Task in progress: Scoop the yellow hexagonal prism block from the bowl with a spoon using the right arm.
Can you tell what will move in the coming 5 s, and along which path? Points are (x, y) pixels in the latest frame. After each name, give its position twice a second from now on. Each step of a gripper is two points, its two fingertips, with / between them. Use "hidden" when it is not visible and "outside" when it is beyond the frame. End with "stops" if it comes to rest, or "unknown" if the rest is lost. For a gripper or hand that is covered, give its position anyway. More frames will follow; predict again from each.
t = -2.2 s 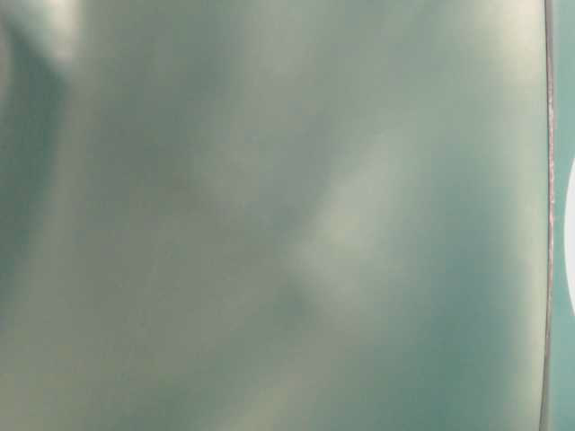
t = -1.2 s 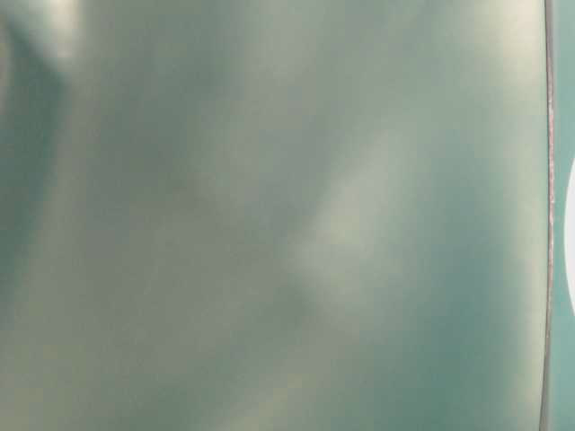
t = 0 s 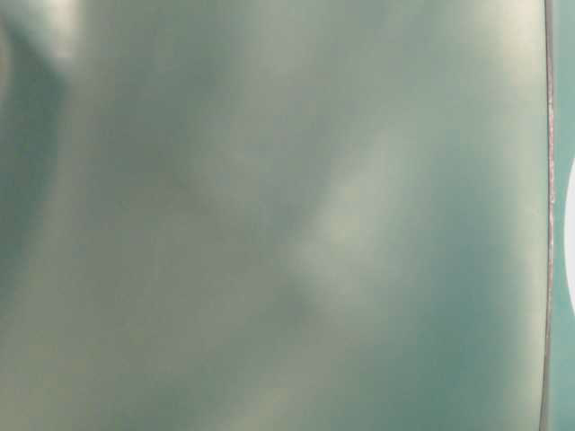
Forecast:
red plastic spoon: hidden hidden hidden hidden (550, 180) (561, 140) (568, 116) hidden hidden hidden (567, 241)
robot's right gripper: outside outside (449, 67)/(455, 80) (455, 112)/(465, 115) (489, 146)/(495, 142) (531, 106)/(524, 101) (554, 98)/(543, 96) outside outside (572, 234)/(558, 220) (531, 245)/(522, 231)

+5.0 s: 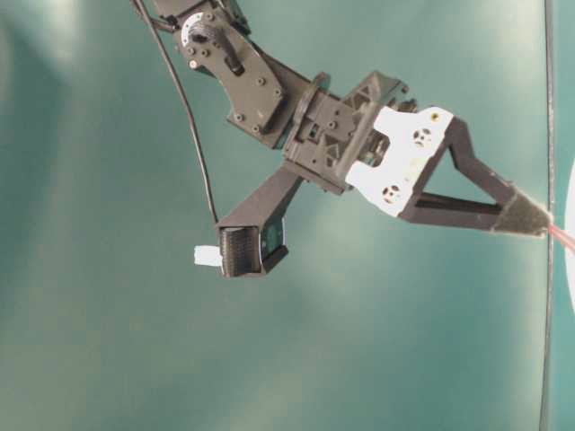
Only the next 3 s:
red plastic spoon: (567, 241) (567, 241) (560, 244) (552, 248) (489, 249) (430, 231) (385, 217)
yellow hexagonal prism block: hidden hidden hidden (566, 317) (494, 306) (429, 275) (378, 251)
robot's right gripper: (531, 245)/(522, 231) (529, 247)/(520, 232) (520, 261)/(512, 245) (523, 233)/(515, 220) (404, 199)/(410, 194) (339, 146)/(352, 149) unknown

